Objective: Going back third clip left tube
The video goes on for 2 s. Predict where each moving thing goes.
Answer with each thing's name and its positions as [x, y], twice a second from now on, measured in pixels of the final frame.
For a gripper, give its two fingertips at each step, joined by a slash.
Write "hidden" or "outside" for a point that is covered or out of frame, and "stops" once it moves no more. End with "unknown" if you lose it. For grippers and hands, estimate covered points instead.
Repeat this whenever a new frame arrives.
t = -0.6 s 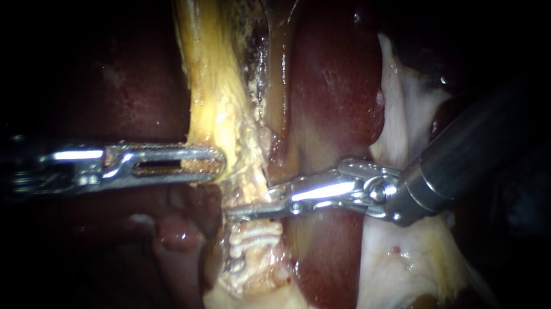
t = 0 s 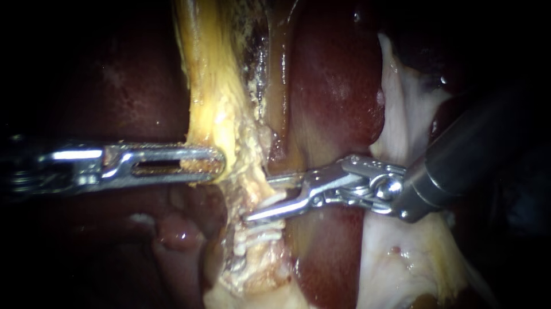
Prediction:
yellow gallbladder neck with duct: [221, 122] [221, 122] [220, 122] [225, 121] [244, 118]
left gripper: [225, 159]/[223, 170] [223, 158]/[222, 169] [222, 158]/[220, 169] [228, 156]/[226, 167] [250, 149]/[248, 159]
right gripper: [242, 185]/[246, 220] [262, 188]/[269, 232] [287, 181]/[296, 232] [324, 142]/[334, 199] [324, 147]/[334, 204]

